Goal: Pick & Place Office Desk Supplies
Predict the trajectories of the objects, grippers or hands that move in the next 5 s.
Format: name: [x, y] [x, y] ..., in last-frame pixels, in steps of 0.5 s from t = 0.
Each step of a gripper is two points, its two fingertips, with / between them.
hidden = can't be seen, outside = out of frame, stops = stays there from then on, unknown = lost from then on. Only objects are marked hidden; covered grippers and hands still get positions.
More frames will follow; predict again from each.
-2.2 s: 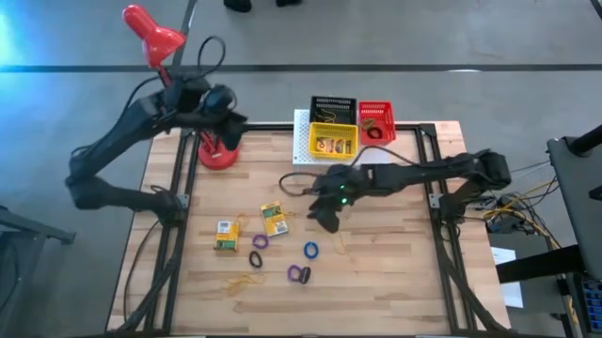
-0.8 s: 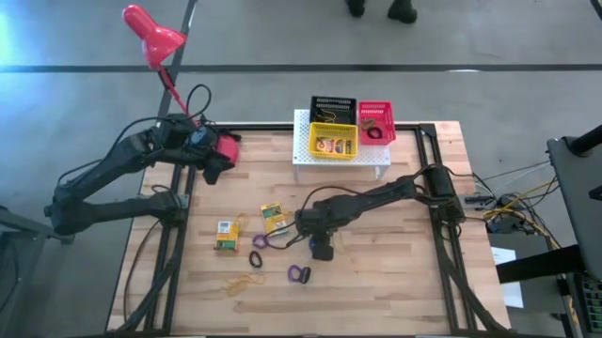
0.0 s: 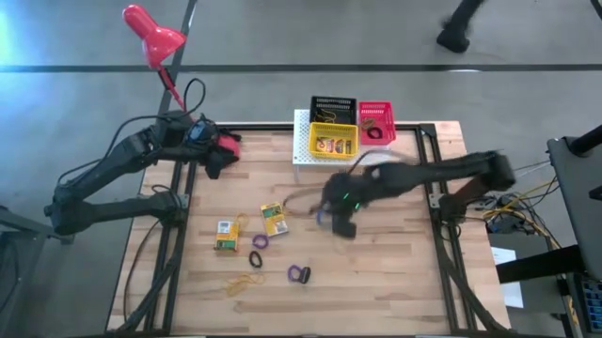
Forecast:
blue hair tie: [323, 218] [364, 131] [373, 115] hidden hidden [375, 123] stops
robot's left gripper: [235, 153]/[239, 159] [242, 139]/[246, 146] [258, 139]/[262, 145] [268, 142]/[271, 148] [269, 155]/[273, 163] [260, 195]/[264, 203] [232, 213]/[239, 218] [235, 218]/[243, 220] [245, 213]/[246, 213] [264, 202]/[264, 202] [309, 153]/[309, 153]
robot's right gripper: [327, 213]/[327, 212] [376, 123]/[376, 123] [379, 119]/[379, 119] [374, 118]/[382, 113] [371, 118]/[379, 112] [369, 172]/[374, 165] [362, 178]/[365, 172] [371, 169]/[374, 163] [372, 169]/[374, 163] [383, 151]/[385, 145] [390, 135]/[394, 130]

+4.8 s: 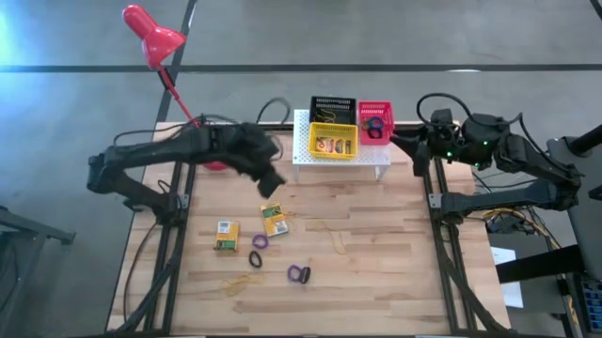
robot's left gripper: [286, 181]/[286, 181] [332, 112]/[332, 112] [336, 91]/[336, 91] [332, 106]/[335, 109] [297, 112]/[301, 119] [257, 150]/[259, 157] [242, 170]/[244, 175] [243, 168]/[246, 174] stops
robot's right gripper: [389, 139]/[392, 133] [391, 131]/[395, 126] [391, 130]/[395, 125] [383, 133]/[388, 129] [347, 164]/[350, 159] [326, 221]/[329, 211] [329, 234]/[333, 224] [334, 230]/[334, 228] [317, 221]/[317, 221] [314, 117]/[314, 117] [343, 90]/[343, 90]

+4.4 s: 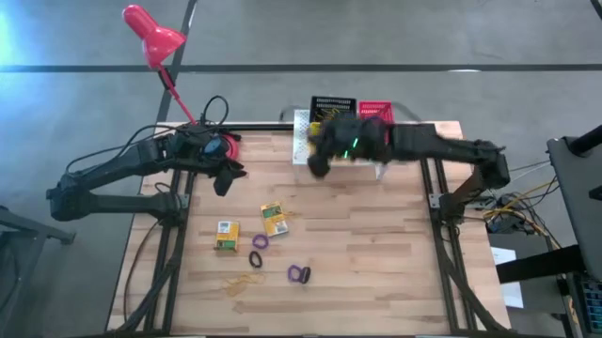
yellow rubber band: [289, 219] [289, 219] [289, 219] [289, 219] [289, 219] [289, 219] [288, 218] [287, 216] hidden [341, 110] [341, 112]
robot's left gripper: [244, 167]/[247, 174] [245, 166]/[248, 172] [245, 166]/[248, 172] [246, 168]/[248, 175] [258, 193]/[259, 201] [284, 206]/[284, 215] [289, 210]/[289, 214] [295, 202]/[295, 202] [332, 138]/[332, 138] [338, 96]/[338, 96] [336, 101]/[340, 108]
robot's right gripper: [309, 139]/[309, 139] [340, 88]/[340, 88] [341, 102]/[345, 100] [322, 128]/[329, 121] [316, 188]/[321, 181] [343, 183]/[347, 178] [360, 175]/[364, 171] [381, 173]/[383, 169] stops

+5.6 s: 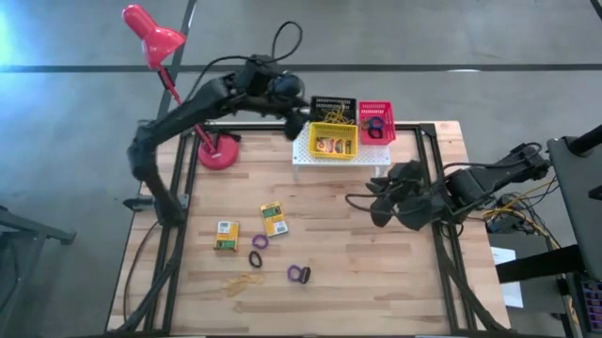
robot's left gripper: [311, 106]/[315, 117] [272, 153]/[274, 163] [247, 184]/[249, 192] [240, 188]/[241, 196] [240, 188]/[241, 196] [244, 186]/[244, 194] [244, 187]/[244, 196] [243, 189]/[244, 198] [248, 185]/[248, 194] [260, 160]/[263, 168] [269, 166]/[272, 173]
robot's right gripper: [367, 185]/[371, 181] [332, 255]/[329, 241] [303, 272]/[301, 257] [305, 274]/[304, 261] [311, 269]/[311, 265] [306, 266]/[306, 266] [303, 279]/[310, 275] [306, 282]/[311, 279] [313, 239]/[313, 239] [338, 131]/[338, 131] [335, 109]/[335, 109]

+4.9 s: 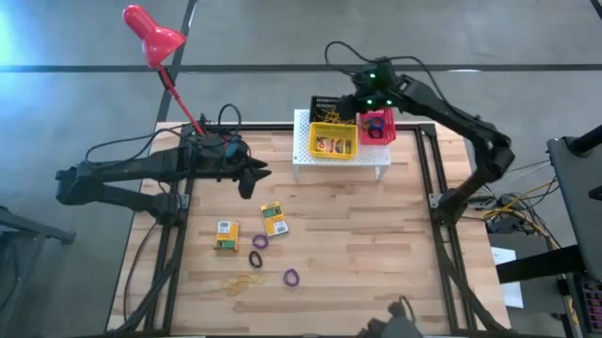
robot's left gripper: [268, 165]/[271, 172] [269, 166]/[273, 173] [264, 171]/[267, 177] [252, 177]/[255, 185] [258, 194]/[259, 202] [266, 199]/[267, 207] [257, 201]/[262, 206] [261, 198]/[265, 202] [265, 204]/[267, 209] [271, 202]/[273, 208] [274, 215]/[274, 215]
robot's right gripper: [338, 107]/[338, 107] [332, 108]/[337, 106] [331, 107]/[338, 104] [316, 171]/[322, 165] [331, 240]/[338, 237] [339, 256]/[346, 253] [335, 262]/[340, 258] [336, 259]/[340, 254] [331, 251]/[335, 248] [317, 237]/[321, 233] [308, 234]/[313, 230]

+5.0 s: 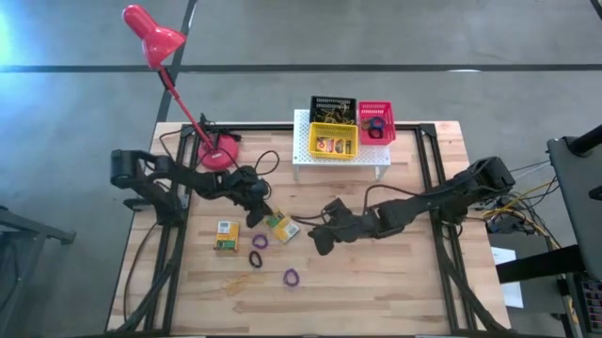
yellow battery pack: [281, 225] [278, 215] [271, 214] [262, 226] [259, 233] [263, 237] [274, 206] [285, 176] [285, 176] [292, 173] [293, 157]
robot's left gripper: [274, 215]/[274, 215] [270, 208]/[270, 208] [262, 210]/[262, 210] [255, 221]/[255, 221] [251, 222]/[251, 222] [254, 218]/[250, 220] [256, 196]/[247, 205] [273, 168]/[262, 185] [285, 180]/[278, 191] [289, 182]/[288, 184] [280, 154]/[281, 157]
robot's right gripper: [308, 234]/[313, 230] [301, 234]/[306, 231] [285, 218]/[291, 209] [272, 229]/[272, 215] [261, 234]/[261, 224] [264, 242]/[264, 241] [289, 211]/[289, 209] [289, 176]/[290, 175] [289, 175]/[290, 173] [307, 177]/[310, 171] [304, 189]/[312, 190]

